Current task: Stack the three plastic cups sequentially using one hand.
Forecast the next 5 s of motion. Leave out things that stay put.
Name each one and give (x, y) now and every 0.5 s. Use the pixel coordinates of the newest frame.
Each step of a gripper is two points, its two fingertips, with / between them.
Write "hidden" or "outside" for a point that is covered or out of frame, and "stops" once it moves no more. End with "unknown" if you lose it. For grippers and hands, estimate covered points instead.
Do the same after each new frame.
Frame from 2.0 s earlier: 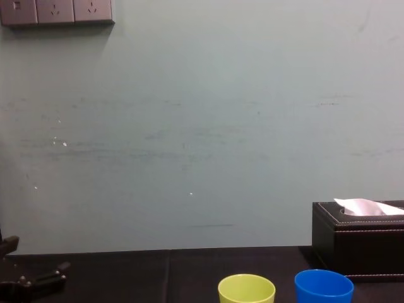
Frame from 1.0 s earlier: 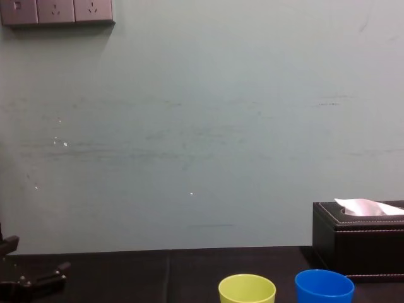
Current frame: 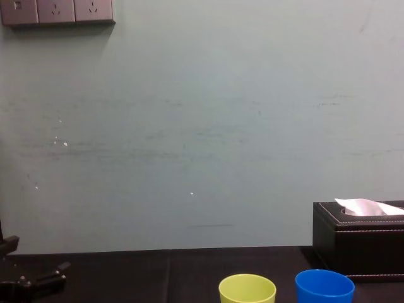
purple plastic cup: hidden hidden hidden hidden hidden hidden hidden hidden (335, 297) (315, 272) (289, 242)
right gripper: outside outside outside outside outside outside outside outside (303, 302)/(357, 292) (284, 277)/(334, 263) (261, 244)/(306, 226)

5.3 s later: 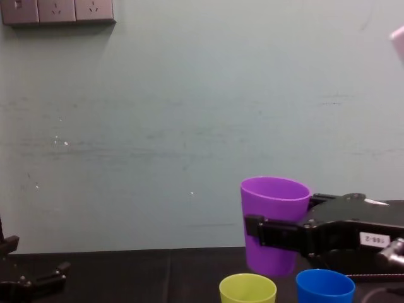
purple plastic cup: (274, 224) (256, 233) (251, 239) (249, 244) (247, 251) (247, 261) (247, 268) (247, 272) (247, 280) (247, 288) (247, 294)
right gripper: (247, 224)/(290, 205) (231, 234)/(272, 215) (227, 240)/(267, 222) (225, 245)/(264, 226) (223, 252)/(262, 233) (224, 266)/(263, 245) (224, 274)/(263, 253) (227, 271)/(268, 249) (233, 261)/(277, 239) (239, 250)/(287, 228) (266, 252)/(314, 228)

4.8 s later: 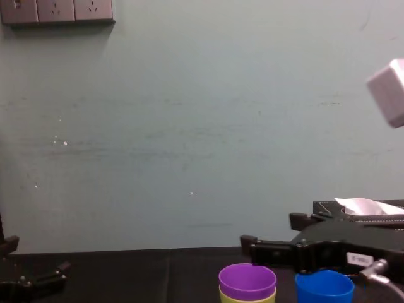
right gripper: (243, 244)/(292, 222) (300, 263)/(348, 239) (345, 287)/(392, 261) (354, 301)/(401, 293) (344, 302)/(391, 302) (327, 302)/(375, 302) (314, 302)/(361, 302) (301, 302)/(348, 300) (294, 302)/(341, 295) (288, 302)/(335, 290) (293, 302)/(334, 291)

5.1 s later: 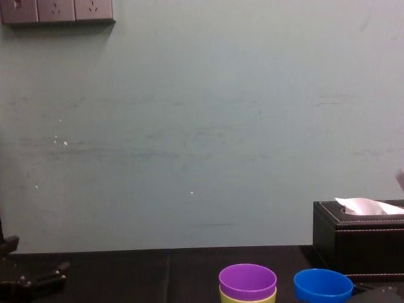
blue plastic cup: (323, 294) (322, 294) (325, 291) (328, 276) (316, 257) (293, 239) (270, 222) (264, 228) (258, 234) (251, 240) (251, 250)
right gripper: (294, 302)/(334, 291) (297, 302)/(333, 291) (301, 302)/(337, 287) (305, 280)/(342, 263) (292, 254)/(330, 238) (268, 235)/(306, 220) (245, 216)/(283, 202) (239, 222)/(276, 208) (233, 229)/(270, 214) (227, 235)/(264, 220) (227, 246)/(264, 229)

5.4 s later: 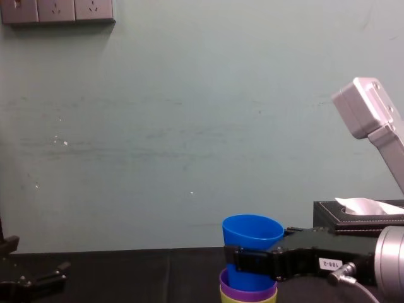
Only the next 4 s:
blue plastic cup: (251, 257) (252, 259) (250, 275) (248, 287) stops
right gripper: (227, 254)/(264, 237) (228, 256)/(265, 239) (225, 256)/(268, 238) (223, 255)/(271, 236) (243, 245)/(290, 226) (292, 246)/(339, 226) (326, 259)/(373, 237) (325, 257)/(372, 236) (324, 256)/(371, 236)

